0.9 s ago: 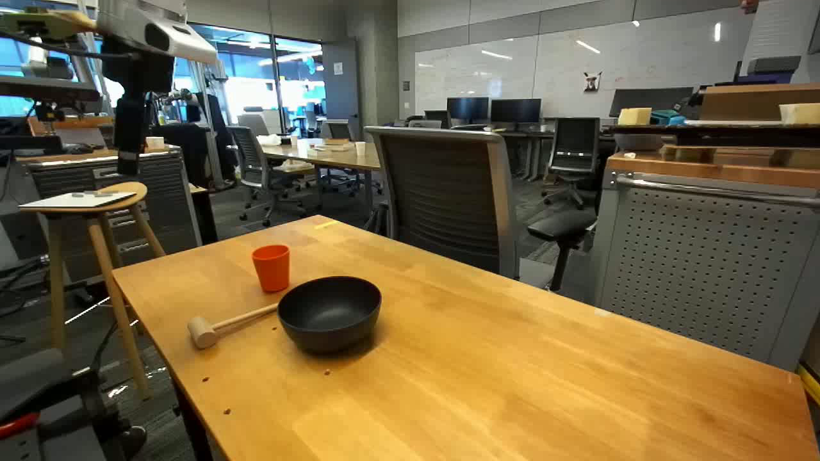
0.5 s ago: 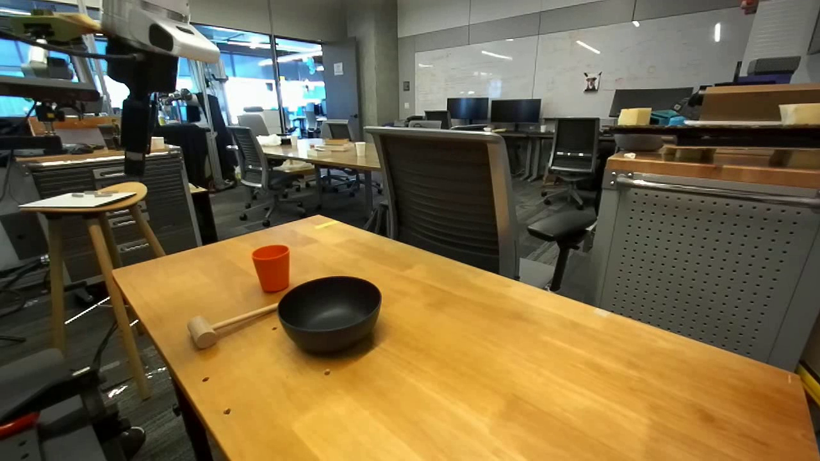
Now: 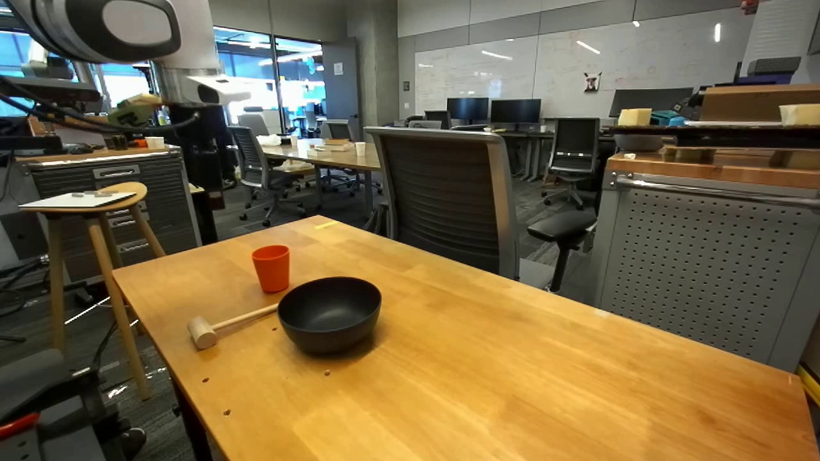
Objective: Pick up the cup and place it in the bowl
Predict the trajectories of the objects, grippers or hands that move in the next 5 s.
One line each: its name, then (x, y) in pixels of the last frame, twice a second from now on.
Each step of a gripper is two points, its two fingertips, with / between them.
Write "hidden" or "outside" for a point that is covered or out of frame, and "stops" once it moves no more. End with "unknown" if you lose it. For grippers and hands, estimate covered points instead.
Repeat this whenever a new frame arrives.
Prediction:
orange cup: (272, 269) (272, 269) (272, 269) (269, 270) (275, 260) (307, 231) (296, 290) (304, 299) (303, 299) (298, 299) (294, 298)
black bowl: (329, 315) (329, 315) (329, 315) (329, 315) (329, 315) (329, 315) (326, 313) (313, 315) (309, 313) stops
gripper: (218, 208)/(214, 191) (267, 235)/(257, 224) (271, 262)/(262, 253) (278, 281)/(275, 278) (282, 269)/(281, 268) (309, 237)/(310, 236) (290, 302)/(293, 300) (291, 320)/(294, 317) (291, 298)/(300, 285) (265, 235)/(272, 222) (208, 174)/(204, 166)

